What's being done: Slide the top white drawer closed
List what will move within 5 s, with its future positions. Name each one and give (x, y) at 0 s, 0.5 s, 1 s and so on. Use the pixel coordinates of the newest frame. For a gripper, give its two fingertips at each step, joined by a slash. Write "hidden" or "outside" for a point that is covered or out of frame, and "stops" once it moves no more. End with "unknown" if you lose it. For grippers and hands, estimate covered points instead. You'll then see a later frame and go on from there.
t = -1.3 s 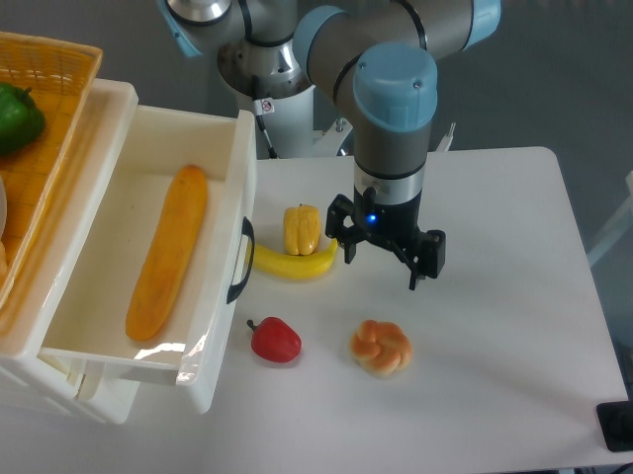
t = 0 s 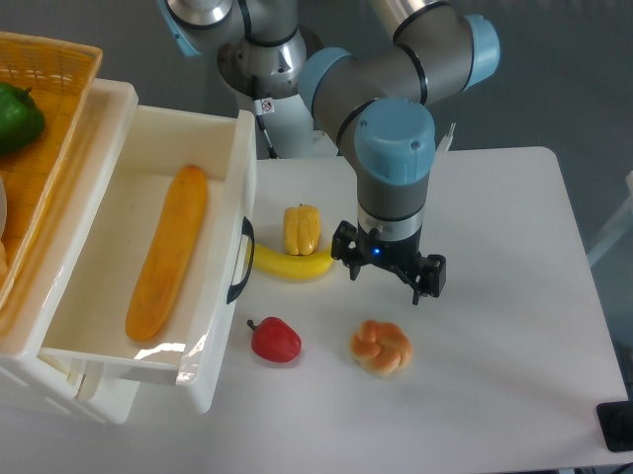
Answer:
white drawer with black handle: (164, 253) (164, 253) (164, 253) (164, 253) (164, 253) (164, 253) (162, 253) (152, 255) (141, 256) (129, 253) (117, 250)
long orange baguette: (167, 253) (167, 253) (167, 253) (167, 253) (167, 253) (167, 253) (165, 253) (157, 255) (145, 255) (133, 252) (120, 249)
gripper: (415, 298)/(358, 275) (405, 307)/(348, 287) (371, 306)/(315, 292) (342, 305)/(287, 291) (334, 300)/(279, 286) (331, 301)/(276, 286) (326, 300)/(271, 285) (320, 301)/(264, 284) (304, 303)/(249, 284) (293, 302)/(237, 282) (279, 299)/(224, 278)

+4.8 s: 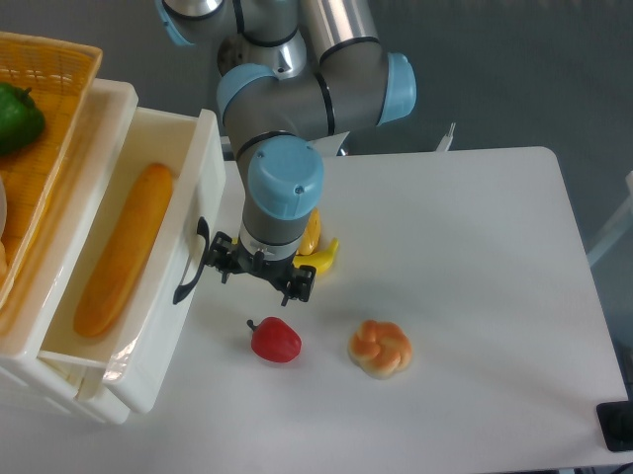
white drawer with black handle: (121, 251) (110, 249) (95, 246) (81, 244) (72, 242) (69, 242) stops
long orange baguette: (124, 250) (113, 248) (98, 245) (84, 243) (77, 242) hidden hidden hidden hidden hidden hidden
gripper: (282, 299)/(227, 279) (271, 297)/(217, 275) (254, 296)/(200, 272) (239, 294)/(185, 268) (226, 291)/(173, 264) (224, 291)/(172, 264) (223, 291)/(171, 264) (219, 291)/(166, 264) (218, 291)/(165, 263) (247, 293)/(193, 268) (317, 294)/(261, 270)

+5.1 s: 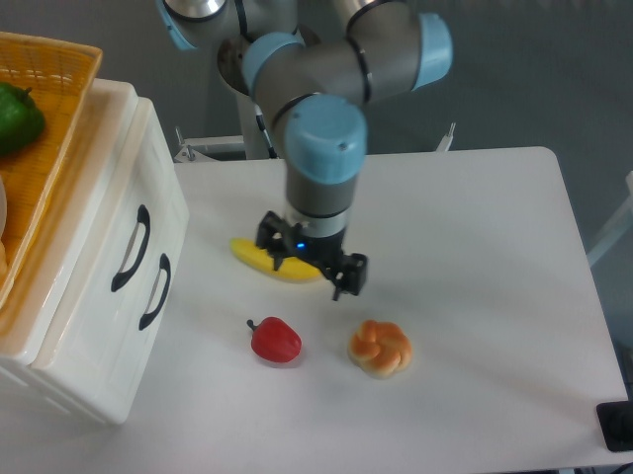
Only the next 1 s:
gripper: (334, 295)/(279, 267) (421, 278)/(373, 241) (487, 244)/(444, 203)

